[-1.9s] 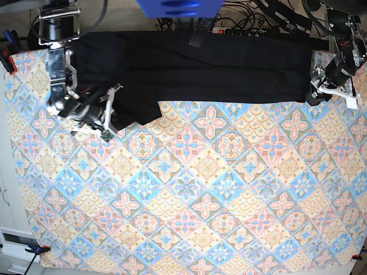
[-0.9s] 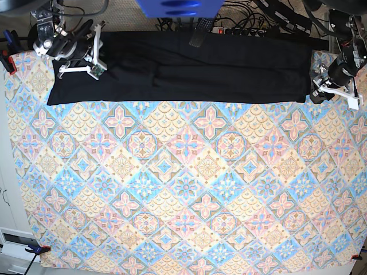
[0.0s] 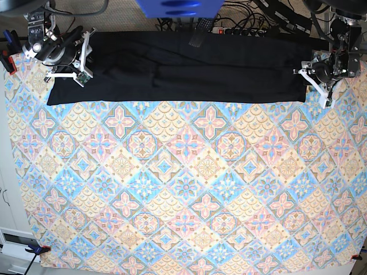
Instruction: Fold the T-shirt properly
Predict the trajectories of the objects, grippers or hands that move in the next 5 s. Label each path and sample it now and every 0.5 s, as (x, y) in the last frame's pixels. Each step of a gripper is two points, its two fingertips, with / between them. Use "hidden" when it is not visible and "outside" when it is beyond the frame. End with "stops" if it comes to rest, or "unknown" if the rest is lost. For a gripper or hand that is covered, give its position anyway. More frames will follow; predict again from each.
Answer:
black T-shirt: (179, 68) (179, 68) (190, 70) (204, 78) (189, 74) (181, 73) stops
robot's left gripper: (308, 74)/(297, 73) (287, 68)/(284, 68) (318, 93)/(317, 93) (326, 111)/(324, 111) (277, 96)/(276, 96) (234, 83)/(232, 83) (223, 77)/(212, 71) (291, 103)/(272, 100) (283, 95)/(267, 92) stops
robot's right gripper: (88, 54)/(80, 62) (88, 56)/(80, 64) (88, 60)/(79, 68) (88, 63)/(80, 71) (79, 67)/(70, 74) (60, 73)/(50, 79) (61, 73)/(51, 79) (66, 64)/(56, 71) (95, 48)/(80, 58) (102, 46)/(86, 51) (101, 51)/(87, 53)

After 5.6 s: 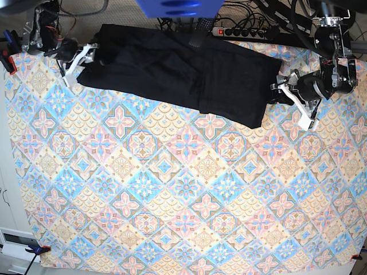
black T-shirt: (180, 73) (170, 78) (159, 83) (149, 88) (175, 93) (177, 101) (180, 108) (182, 109) (185, 108) (186, 108) (188, 107)
robot's left gripper: (280, 98)/(266, 96) (281, 104)/(266, 103) (281, 104)/(266, 103) (282, 104)/(267, 103) (271, 93)/(269, 93) (228, 85)/(226, 85) (217, 100)/(215, 100) (218, 100)/(216, 99) (241, 91)/(239, 91) (243, 106)/(241, 105) (231, 133)/(229, 132)
robot's right gripper: (116, 50)/(102, 53) (123, 50)/(112, 52) (106, 69)/(105, 69) (80, 92)/(79, 92) (123, 103)/(122, 104) (152, 106)/(151, 108) (177, 124)/(176, 126) (198, 109)/(192, 126) (178, 135)/(169, 150) (157, 109)/(153, 114) (189, 88)/(187, 93)

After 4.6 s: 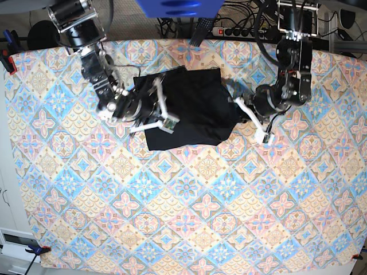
black T-shirt: (186, 108) (188, 107) (188, 105) (188, 104) (188, 104) (183, 101) (180, 100) (180, 100) (163, 109) (153, 112) (153, 112)
robot's left gripper: (239, 114)/(237, 114) (236, 134)/(234, 134) (274, 120)/(272, 120) (221, 80)/(219, 80) (220, 77)/(218, 76) (224, 116)/(221, 115) (203, 151)/(201, 151) (231, 99)/(229, 98) (196, 114)/(195, 113) (204, 134)/(202, 134) (276, 118)/(274, 119)
robot's right gripper: (164, 102)/(161, 106) (184, 94)/(182, 99) (166, 113)/(164, 118) (171, 148)/(168, 152) (174, 131)/(171, 134) (148, 117)/(146, 121) (123, 111)/(121, 114) (129, 112)/(127, 116) (146, 91)/(143, 96) (165, 101)/(163, 105) (188, 100)/(187, 101)

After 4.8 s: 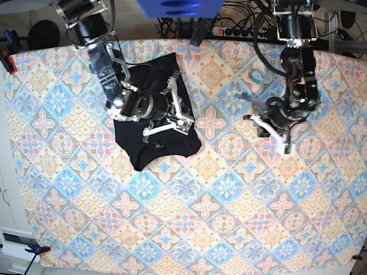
black T-shirt: (153, 112) (153, 112) (133, 118) (118, 124) (111, 129) (103, 133) stops
robot's left gripper: (259, 130)/(257, 130) (279, 112)/(277, 112) (275, 112)/(273, 112) (275, 110)/(273, 110) (274, 106)/(272, 106) (273, 104)/(271, 104) (275, 99)/(273, 99) (292, 54)/(291, 54) (292, 13)/(291, 13) outside outside
robot's right gripper: (181, 106)/(180, 108) (183, 93)/(182, 95) (155, 102)/(154, 104) (132, 117)/(131, 118) (125, 129)/(124, 130) (121, 120)/(120, 121) (94, 105)/(92, 106) (69, 28)/(67, 28) outside outside outside

